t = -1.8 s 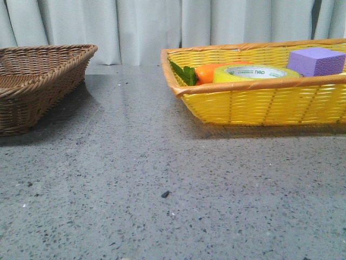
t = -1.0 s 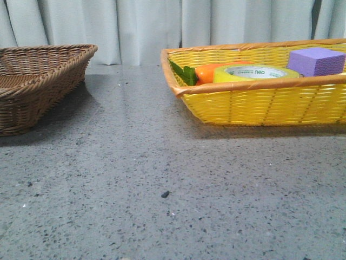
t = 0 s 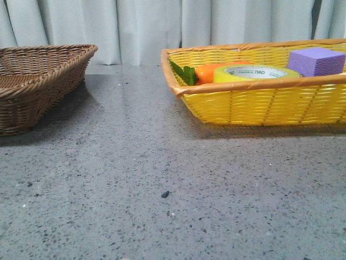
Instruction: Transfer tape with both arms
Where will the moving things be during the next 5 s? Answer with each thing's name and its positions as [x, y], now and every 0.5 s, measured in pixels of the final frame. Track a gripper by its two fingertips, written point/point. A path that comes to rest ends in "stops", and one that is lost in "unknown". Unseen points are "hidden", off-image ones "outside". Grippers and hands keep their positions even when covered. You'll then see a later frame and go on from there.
yellow tape roll: [257, 84] [257, 84] [257, 84] [257, 84] [257, 84] [257, 84] [258, 84] [260, 84] [247, 58] [203, 21] [91, 30]
right gripper: outside outside outside outside outside outside [219, 58]/[256, 54] [216, 90]/[239, 86] [205, 65]/[222, 60] [154, 22]/[175, 17] [25, 27]/[56, 19]

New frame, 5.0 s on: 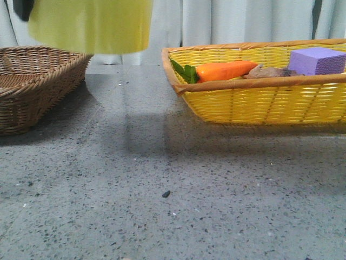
yellow tape roll: [90, 25] [100, 77] [105, 115] [101, 121] [97, 127] [96, 129] [96, 129] [96, 129] [97, 112] [100, 76] [36, 15]
left gripper: outside outside outside outside outside outside [113, 86]/[75, 80] [137, 140]/[107, 130] [142, 121]/[115, 111] [146, 78]/[119, 70] outside
right gripper: [24, 21]/[54, 13] [39, 87]/[69, 77] [50, 133]/[79, 122] outside outside outside outside outside outside outside outside

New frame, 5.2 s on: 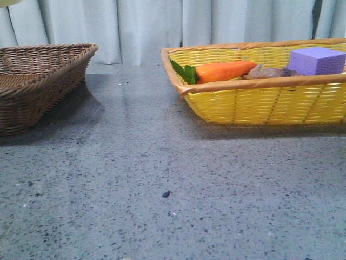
yellow tape roll: [4, 1] [1, 54] [4, 74] [4, 80] stops
left gripper: outside [8, 58]/[0, 54] [19, 63]/[0, 59] outside outside outside outside outside outside outside outside

